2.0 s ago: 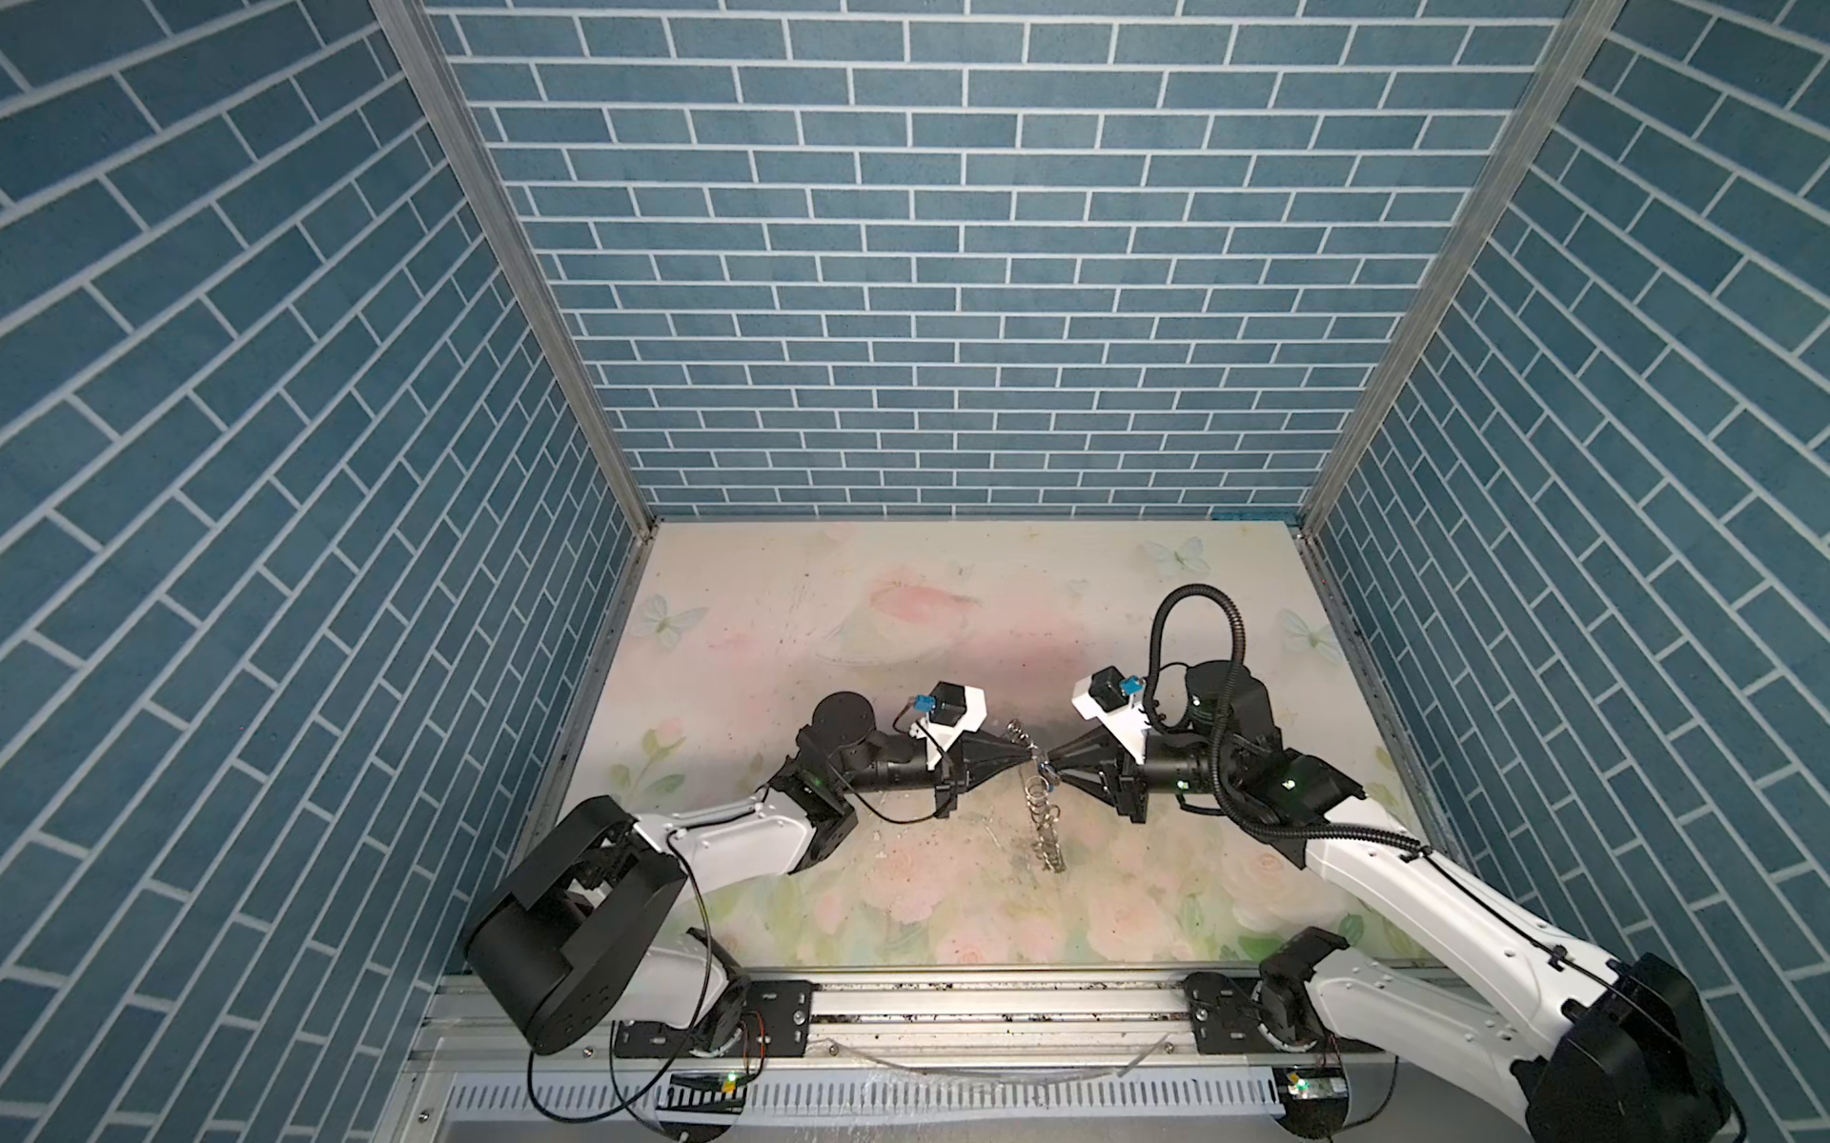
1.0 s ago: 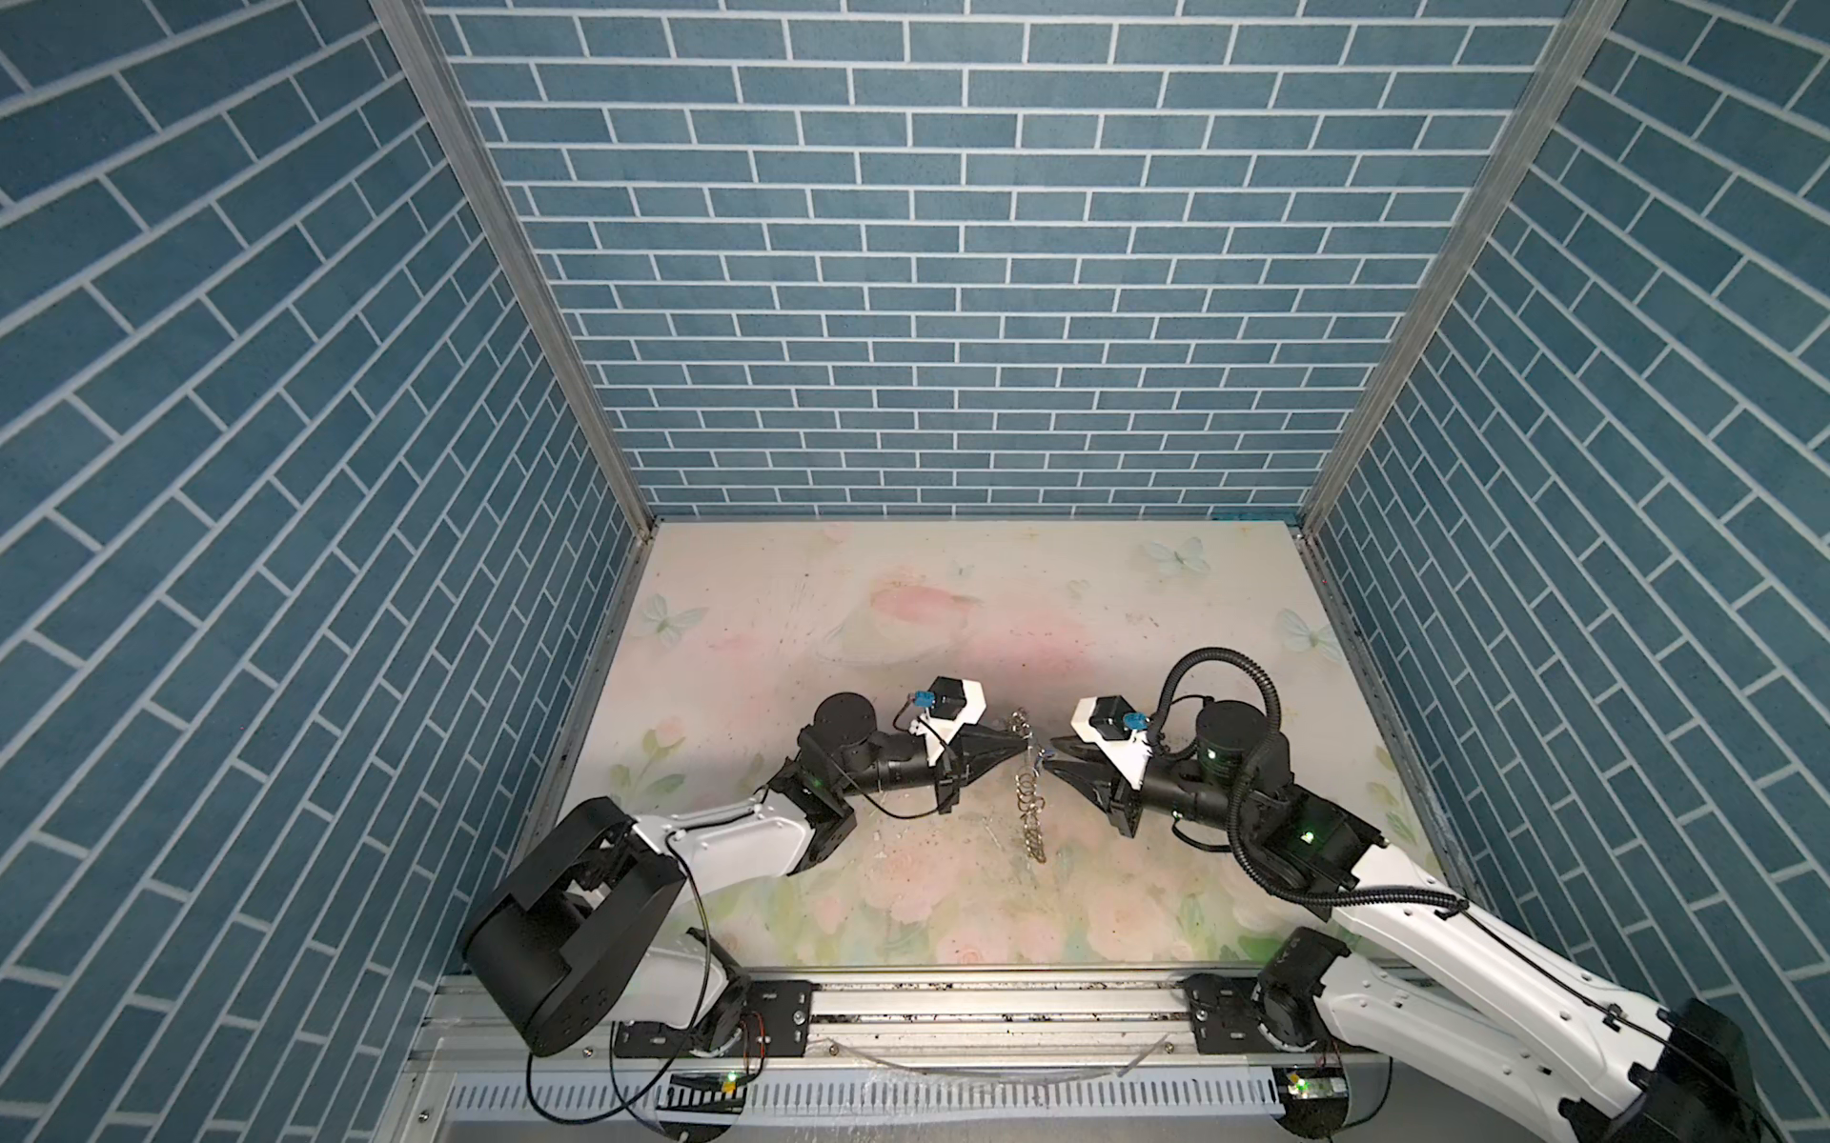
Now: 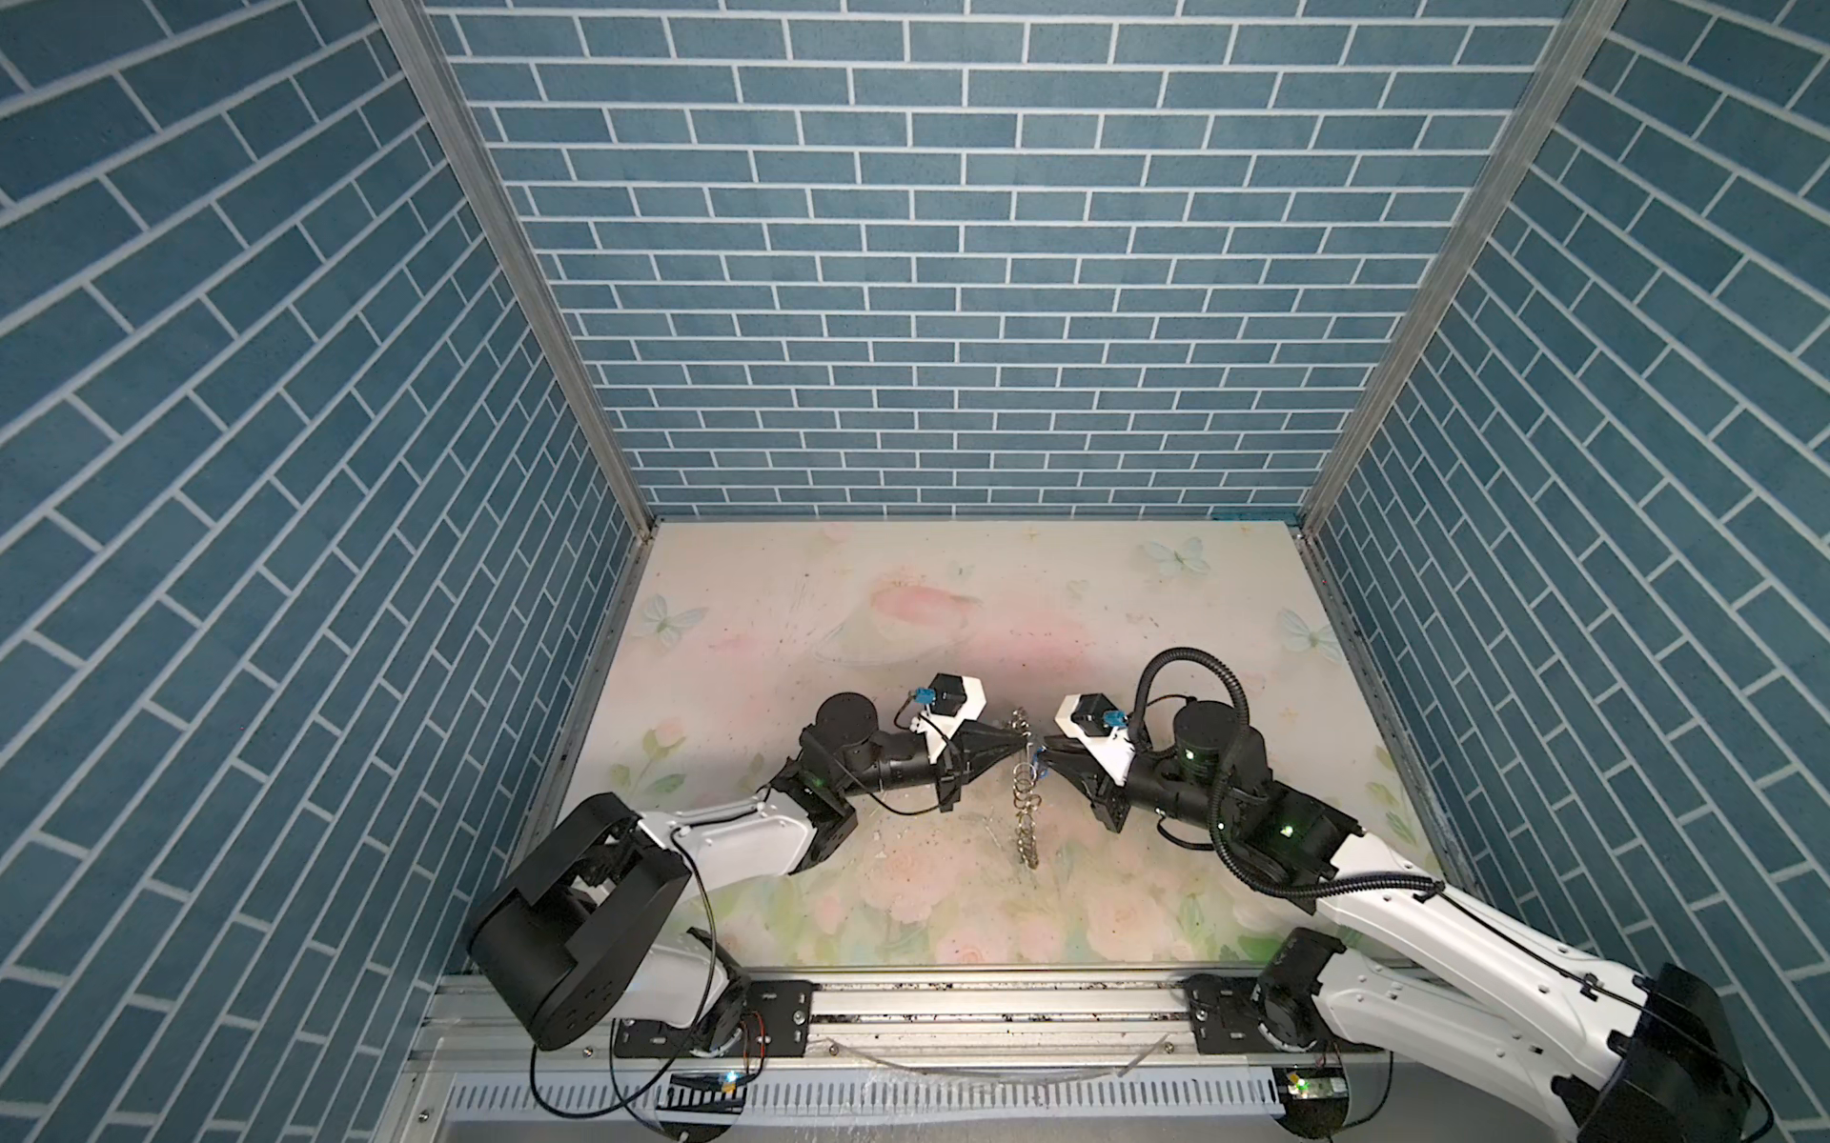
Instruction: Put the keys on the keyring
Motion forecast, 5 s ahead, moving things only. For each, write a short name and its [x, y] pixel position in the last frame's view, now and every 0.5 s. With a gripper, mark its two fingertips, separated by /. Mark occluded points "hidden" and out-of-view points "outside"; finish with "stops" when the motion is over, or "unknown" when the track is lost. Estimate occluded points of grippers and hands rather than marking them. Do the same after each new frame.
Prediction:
key with blue head: [1038, 760] [1038, 740] [1041, 737] [1047, 745] [1054, 753] [1056, 763] [1055, 780] [1055, 783] [1043, 786] [1032, 794] [1032, 797]
robot's left gripper: [1026, 742]/[1026, 742] [1034, 729]/[1034, 730] [1033, 717]/[1033, 717] [1043, 728]/[1043, 728] [1048, 749]/[1048, 750] [1045, 763]/[1045, 763] [1045, 768]/[1045, 768] [1043, 766]/[1043, 767] [1014, 757]/[1016, 772] [1010, 771]/[1012, 786] [1013, 777]/[1013, 783]
robot's right gripper: [1040, 754]/[1045, 743] [1044, 744]/[1045, 741] [1046, 759]/[1055, 743] [1062, 747]/[1068, 735] [1058, 761]/[1061, 750] [1060, 760]/[1064, 748] [1055, 767]/[1055, 762] [1053, 768]/[1053, 767] [1034, 759]/[1034, 758] [1024, 777]/[1024, 776] [1025, 782]/[1025, 782]

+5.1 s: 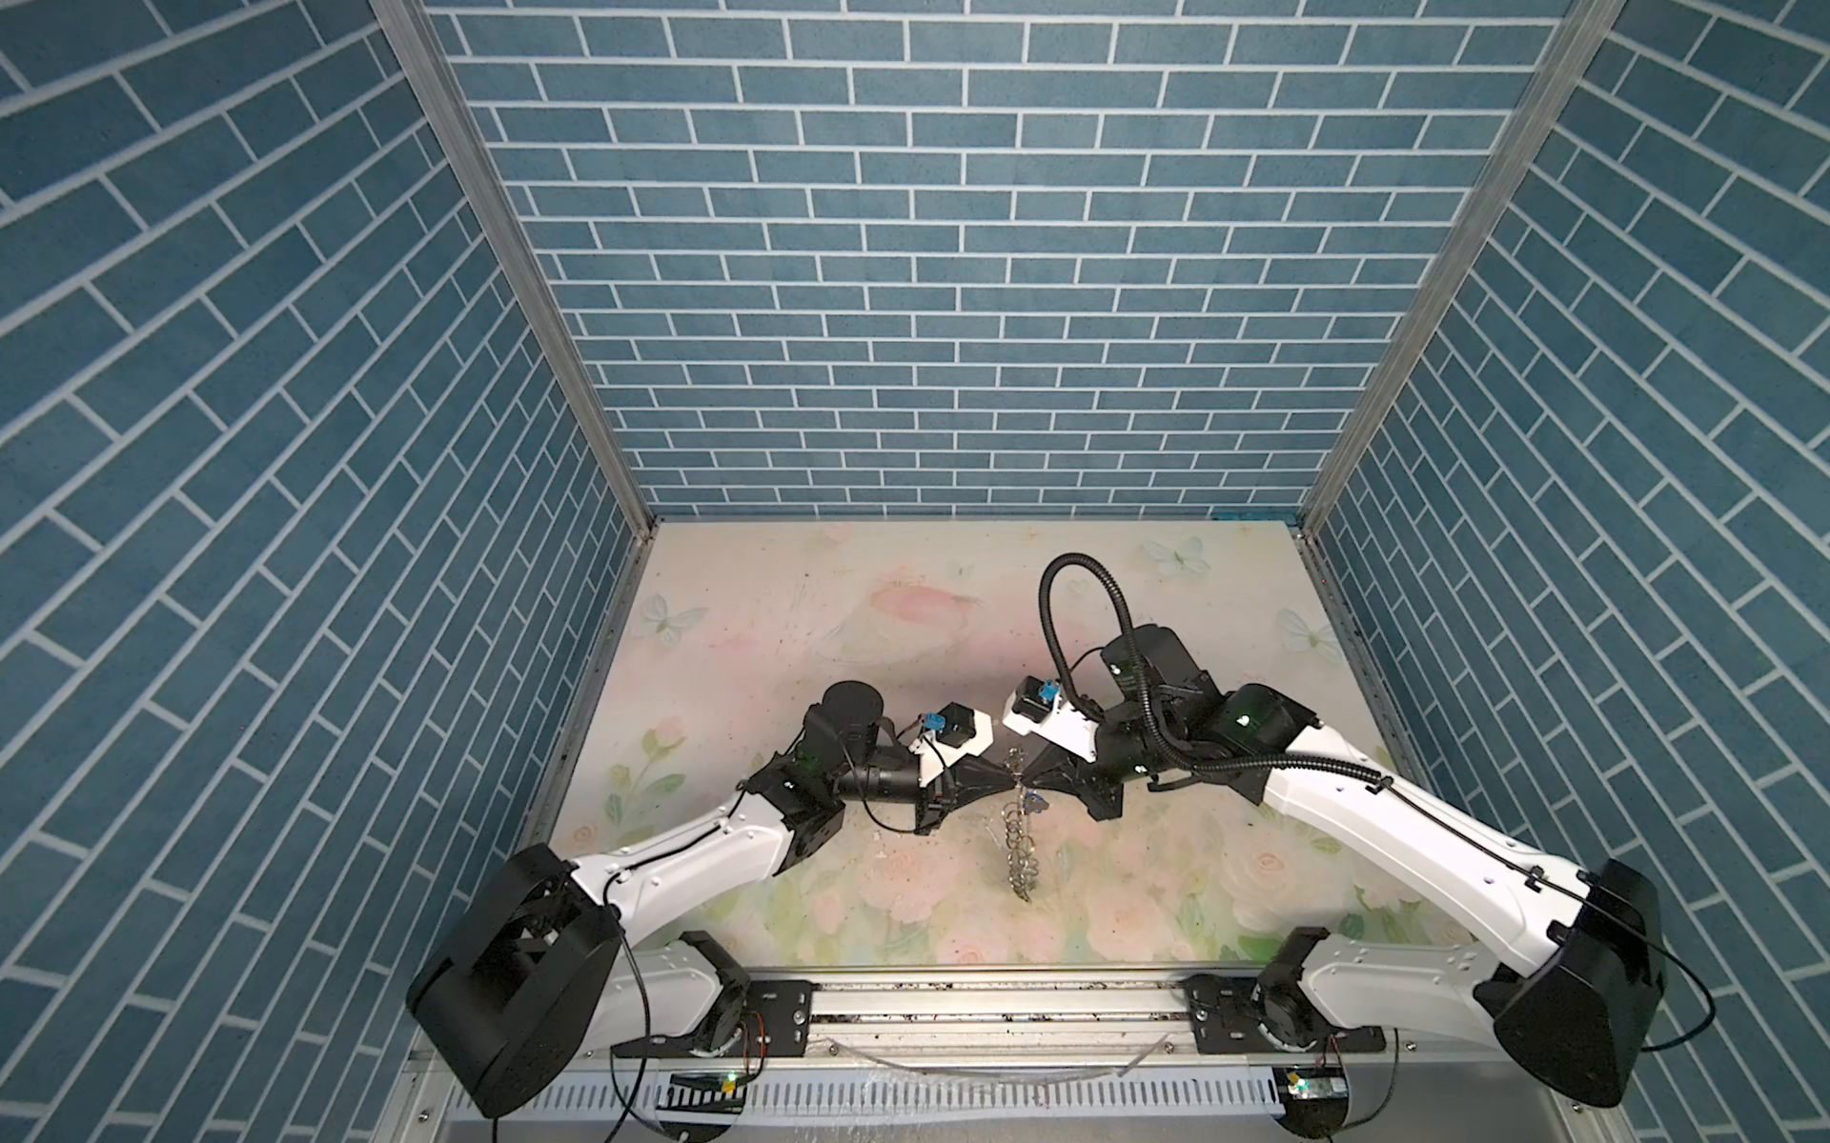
large metal keyring with small rings: [1018, 820] [1015, 797] [1021, 772] [1029, 769] [1029, 771] [1029, 756] [1055, 763] [1047, 783] [1047, 794] [1049, 806] [1033, 806]
key with blue head: [1032, 797] [1026, 769] [1032, 737] [1036, 734] [1040, 732] [1039, 720] [1049, 729] [1058, 743] [1064, 763] [1058, 769] [1044, 778]
robot's left gripper: [1014, 780]/[1014, 784] [1012, 757]/[1012, 758] [1015, 729]/[1015, 730] [1024, 730]/[1024, 730] [1028, 730]/[1028, 730] [1030, 714]/[1030, 714] [1039, 720]/[1039, 720] [1046, 739]/[1046, 739] [1047, 750]/[1047, 751] [1050, 761]/[1050, 761] [1037, 747]/[1039, 758]
robot's right gripper: [1024, 781]/[1024, 781] [1050, 746]/[1054, 733] [1045, 765]/[1051, 748] [1038, 742]/[1046, 725] [1043, 731]/[1043, 730] [1036, 722]/[1036, 721] [1063, 723]/[1072, 708] [1055, 744]/[1057, 737] [1055, 750]/[1056, 747] [1054, 761]/[1055, 755] [1043, 760]/[1043, 759]

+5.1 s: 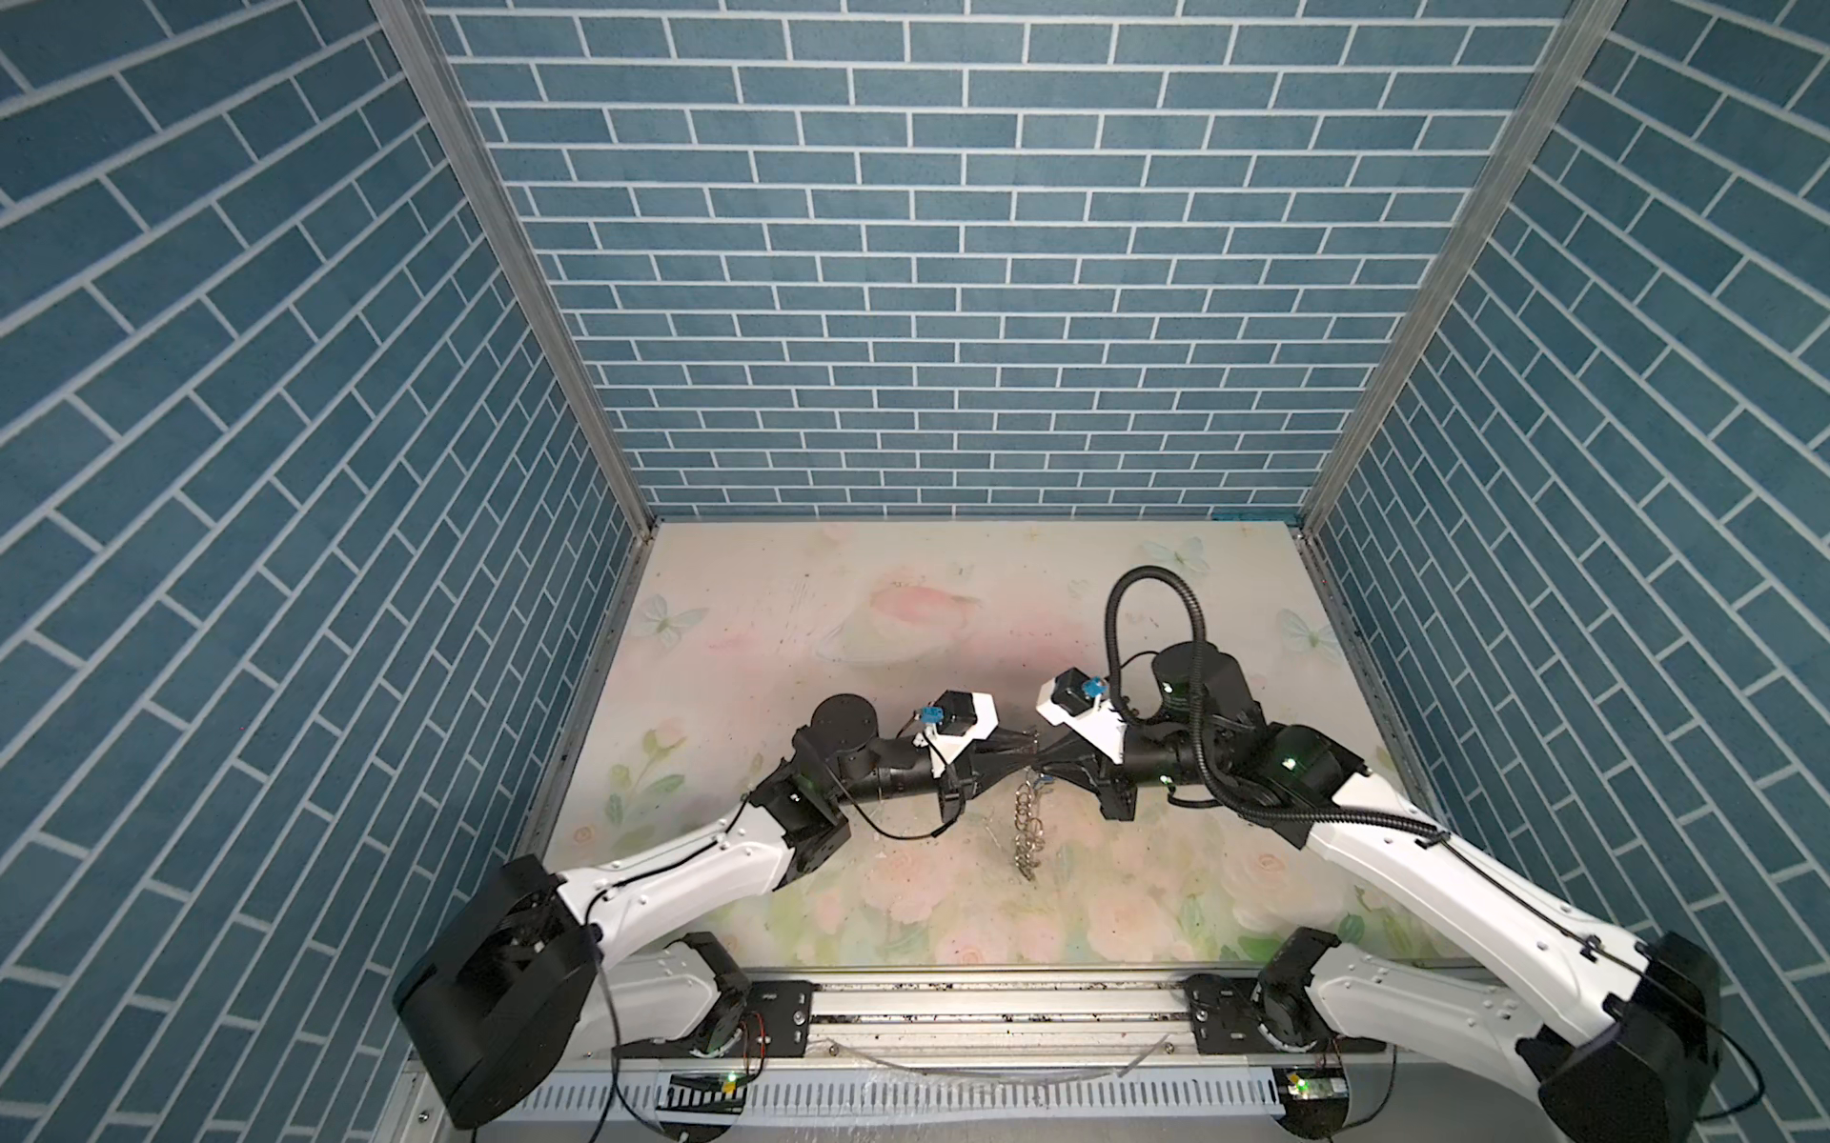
large metal keyring with small rings: [1029, 806] [1038, 826] [1029, 825] [1026, 820] [1030, 814] [1034, 807] [1035, 786] [1034, 765] stops
key with blue head: [1041, 780] [1044, 797] [1043, 800] [1038, 797] [1043, 786] [1048, 774] [1044, 756] [1045, 736] [1037, 729] stops
robot's left gripper: [1032, 741]/[1036, 757] [1024, 773]/[1027, 794] [1024, 775]/[1026, 789] [1027, 779]/[1027, 780] [1031, 757]/[1031, 757] [1038, 758]/[1038, 759] [1031, 737]/[1031, 737] [1032, 728]/[1032, 729] stops
robot's right gripper: [1034, 762]/[1034, 762] [1036, 777]/[1036, 777] [1033, 783]/[1033, 783] [1036, 773]/[1038, 762] [1050, 766]/[1052, 757] [1050, 757]/[1051, 752] [1053, 749]/[1058, 736] [1058, 727]/[1063, 714] [1034, 741]/[1043, 721] [1035, 725]/[1039, 717] [1036, 725]/[1038, 722]

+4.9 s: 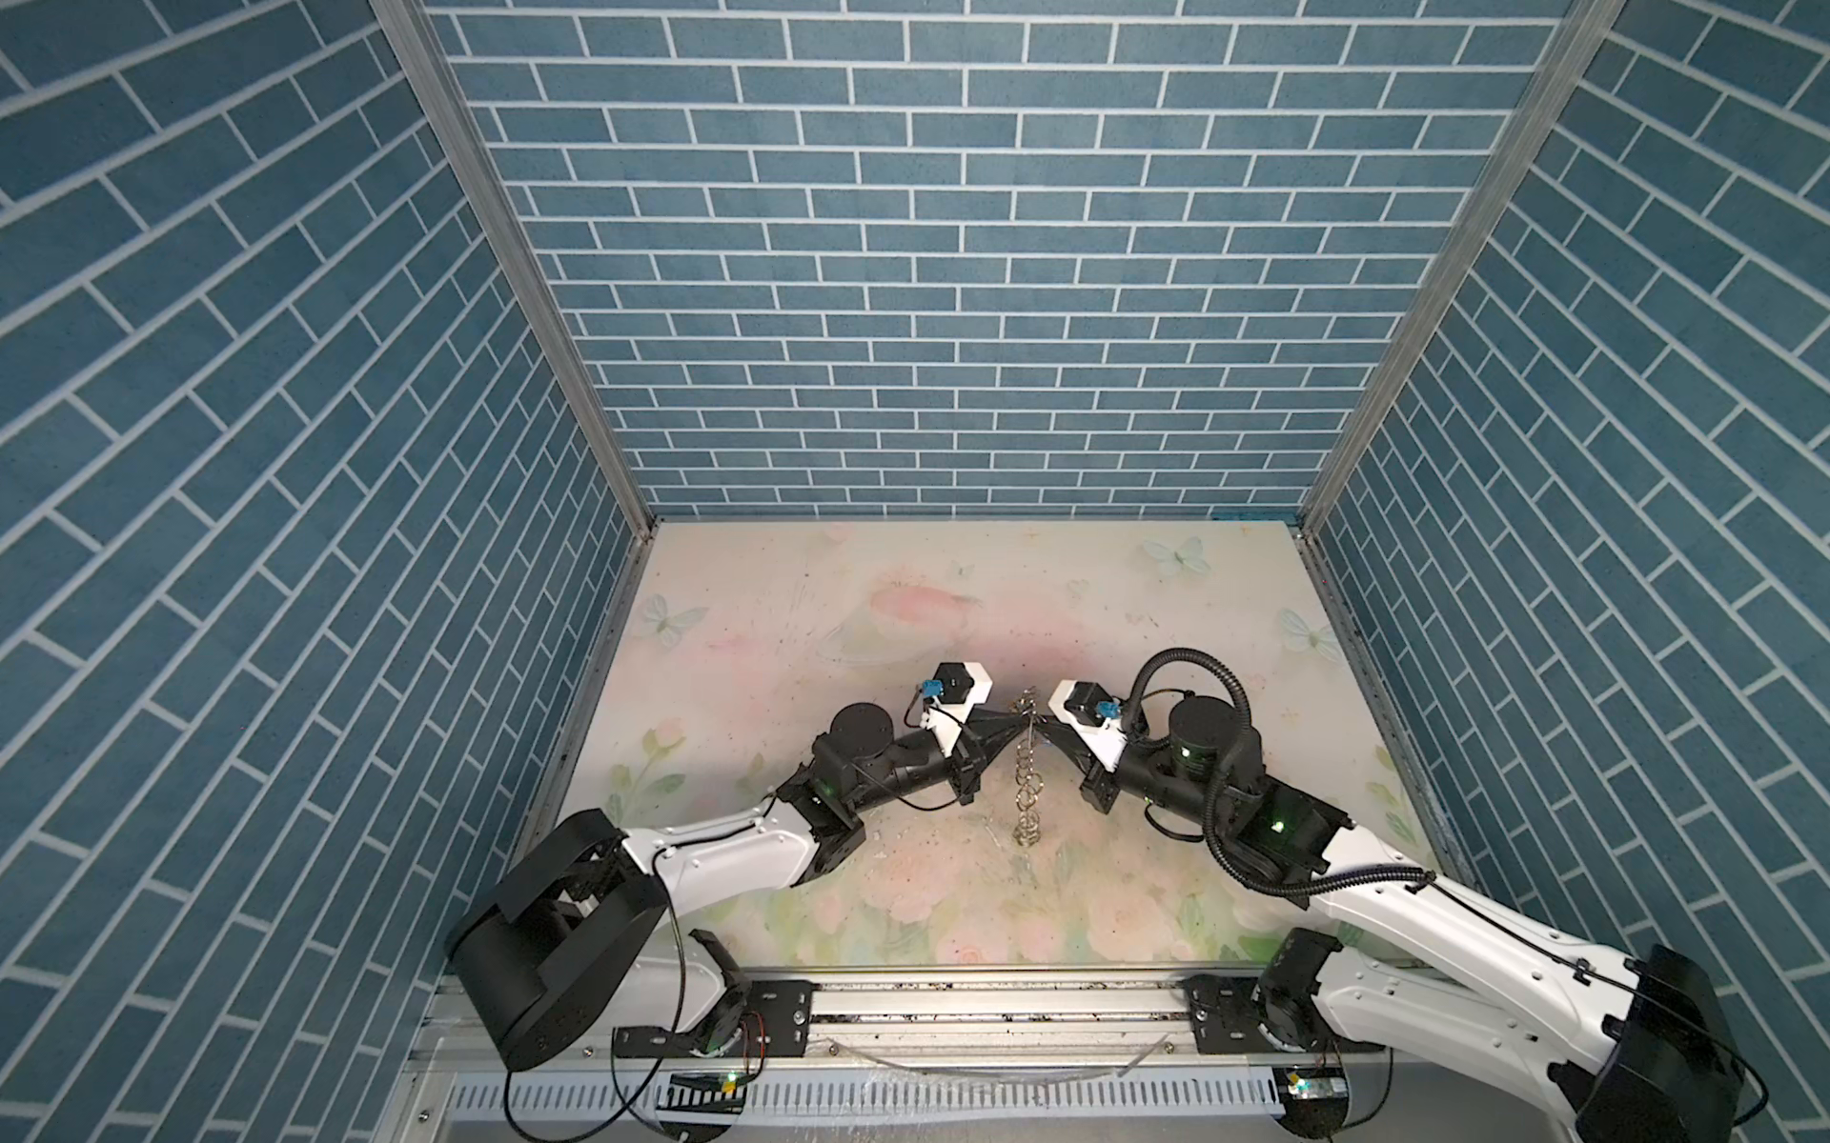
large metal keyring with small rings: [1026, 766] [1012, 752] [1025, 754] [1046, 785] [1047, 792] [1044, 796] [1044, 802] [1044, 808] [1032, 808] [1017, 821] [1019, 825]
key with blue head: [1038, 723] [1026, 723] [1039, 725] [1054, 740] [1058, 760] [1056, 765] [1056, 771] [1060, 781] [1054, 788] [1036, 801] [1035, 802]
robot's left gripper: [1027, 719]/[1027, 719] [1024, 710]/[1024, 711] [1027, 707]/[1027, 708] [1041, 738]/[1041, 738] [1044, 752]/[1044, 752] [1044, 756]/[1044, 757] [1045, 757]/[1045, 758] [1047, 764]/[1047, 764] [1046, 770]/[1046, 771] [1020, 774]/[1022, 790] [1023, 799]/[1023, 806]
robot's right gripper: [1036, 725]/[1038, 722] [1021, 730]/[1025, 723] [1044, 745]/[1055, 724] [1061, 742]/[1065, 731] [1056, 753]/[1057, 749] [1052, 761]/[1054, 753] [1053, 764]/[1056, 752] [1052, 764]/[1055, 754] [1051, 769]/[1051, 768] [1034, 781]/[1034, 781] [1029, 802]/[1029, 801]

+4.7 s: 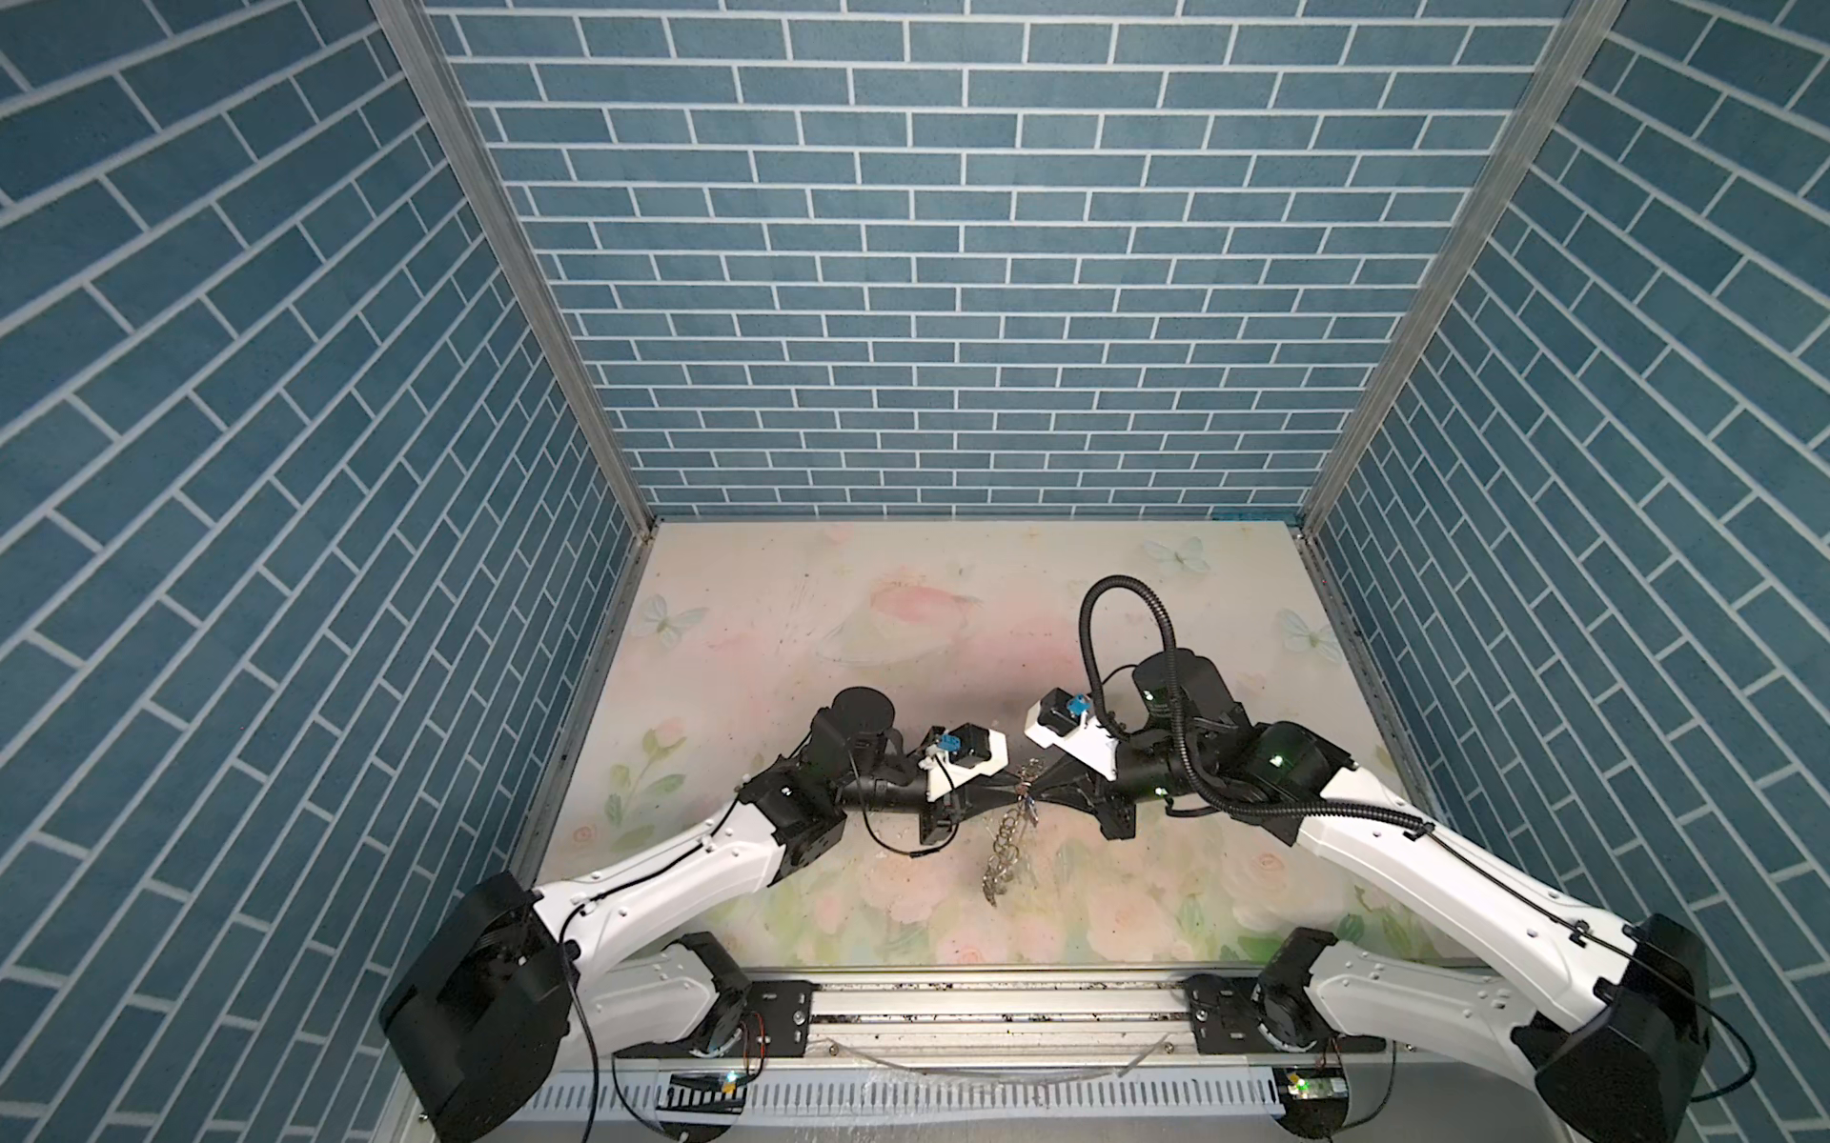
large metal keyring with small rings: [1012, 826] [1022, 824] [1023, 786] [1025, 753] [1029, 752] [1031, 756] [1033, 759] [1027, 756] [1029, 749] [1040, 791] [1043, 824]
key with blue head: [1029, 806] [1037, 800] [1038, 770] [1035, 737] [1034, 727] [1033, 726] [1033, 721] [1030, 723] [1038, 720] [1049, 752] [1052, 781]
robot's left gripper: [1020, 784]/[1022, 798] [1023, 804]/[1023, 805] [1022, 741]/[1023, 741] [1022, 715]/[1022, 716] [1026, 714]/[1026, 715] [1026, 713]/[1027, 714] [1030, 717]/[1030, 717] [1024, 717]/[1024, 717] [1024, 708]/[1024, 708] [1038, 750]/[1038, 751] [1043, 782]/[1043, 782]
robot's right gripper: [1031, 792]/[1031, 792] [1029, 802]/[1029, 801] [1050, 752]/[1058, 736] [1031, 744]/[1038, 729] [1037, 730]/[1037, 729] [1032, 734]/[1040, 719] [1038, 719]/[1040, 717] [1028, 727]/[1029, 725] [1034, 732]/[1044, 716] [1063, 736]/[1072, 722] [1051, 776]/[1054, 765]

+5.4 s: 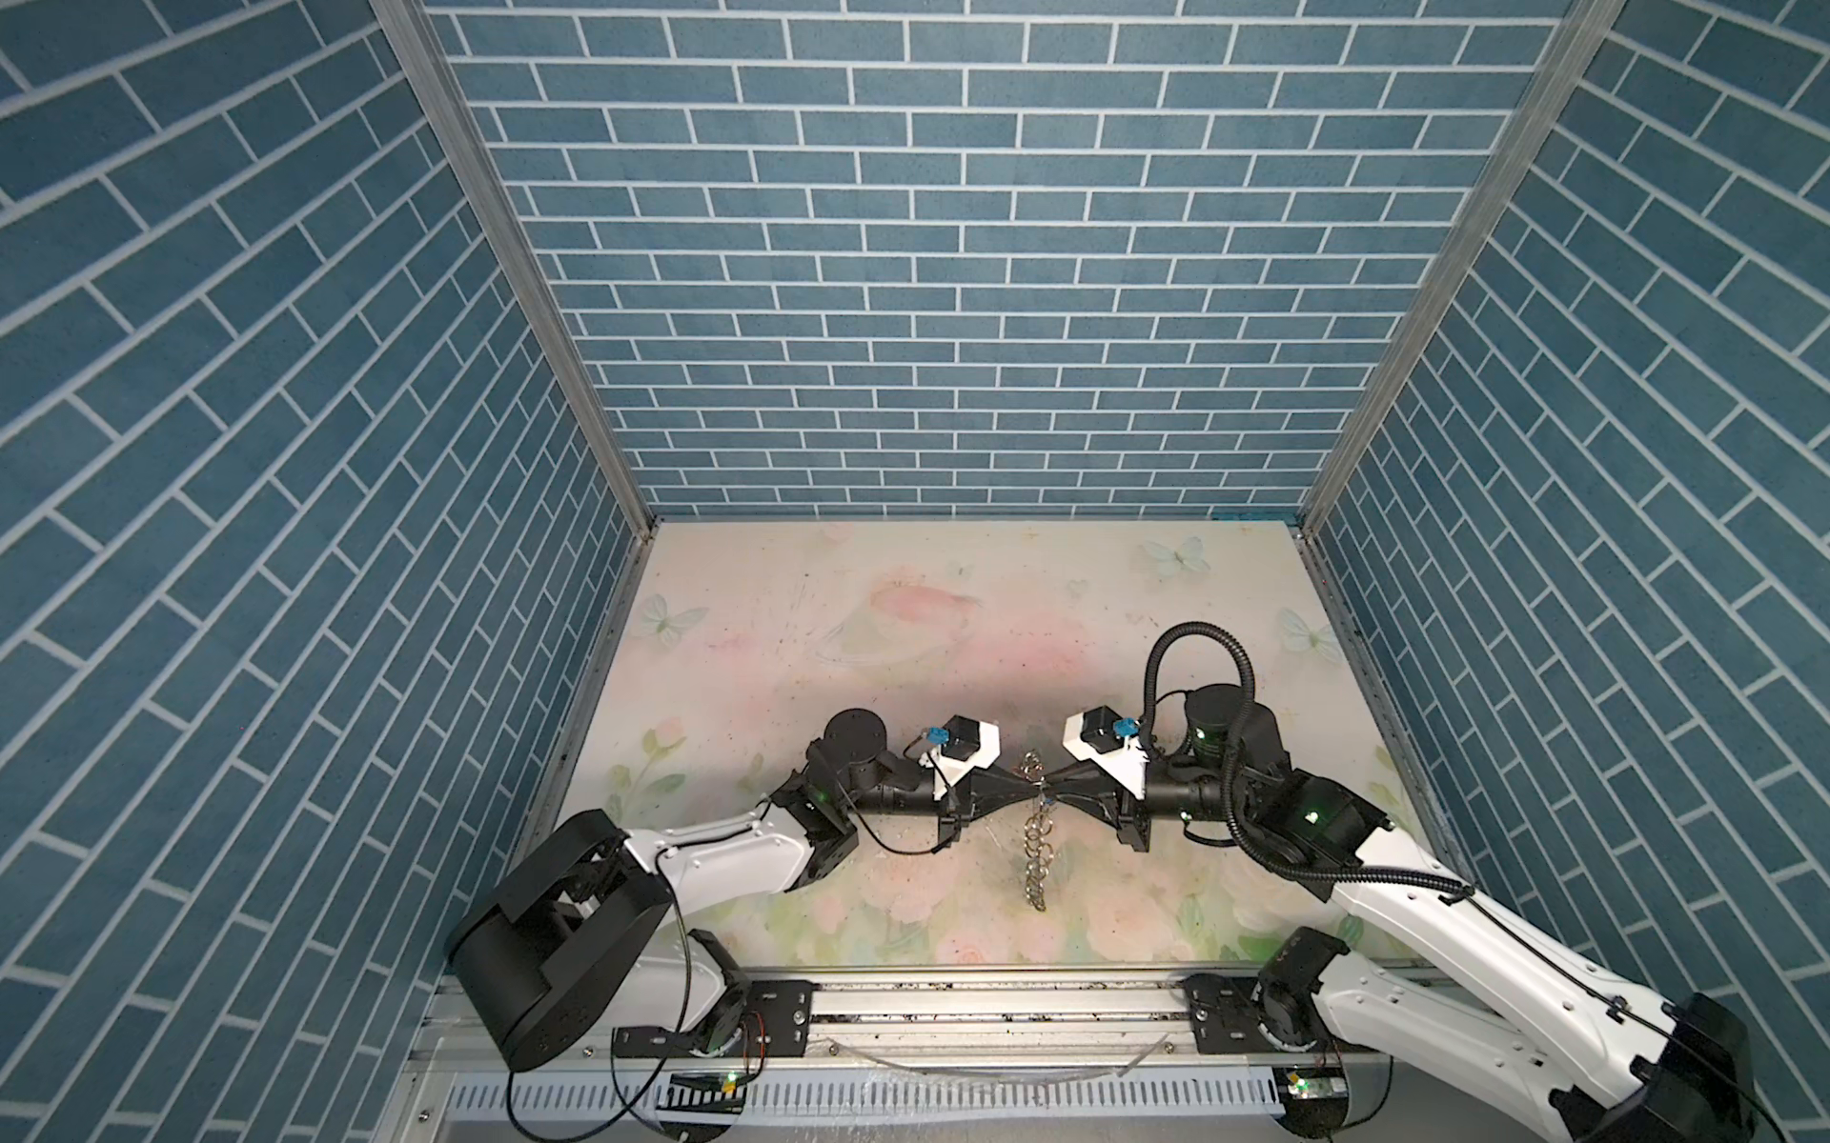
large metal keyring with small rings: [1035, 829] [1029, 837] [1016, 837] [1012, 841] [1016, 813] [1010, 757] [1022, 760] [1012, 762] [1011, 760] [1014, 749] [1017, 739]
key with blue head: [1049, 797] [1049, 812] [1036, 815] [1029, 813] [1029, 788] [1026, 734] stops
robot's left gripper: [1038, 791]/[1038, 791] [1032, 795]/[1033, 802] [1020, 793]/[1021, 806] [1021, 804]/[1021, 804] [1021, 769]/[1021, 770] [1014, 721]/[1014, 721] [1021, 719]/[1021, 719] [1022, 720]/[1022, 720] [1016, 707]/[1016, 707] [1005, 692]/[1006, 692] [1002, 693]/[1002, 693]
robot's right gripper: [1045, 789]/[1047, 781] [1042, 794]/[1042, 793] [1032, 794]/[1032, 794] [1029, 805]/[1029, 805] [1046, 758]/[1052, 742] [1032, 754]/[1038, 739] [1025, 741]/[1031, 728] [1030, 739]/[1030, 738] [1034, 731]/[1045, 716] [1004, 758]/[1055, 710] [1009, 754]/[1035, 732]

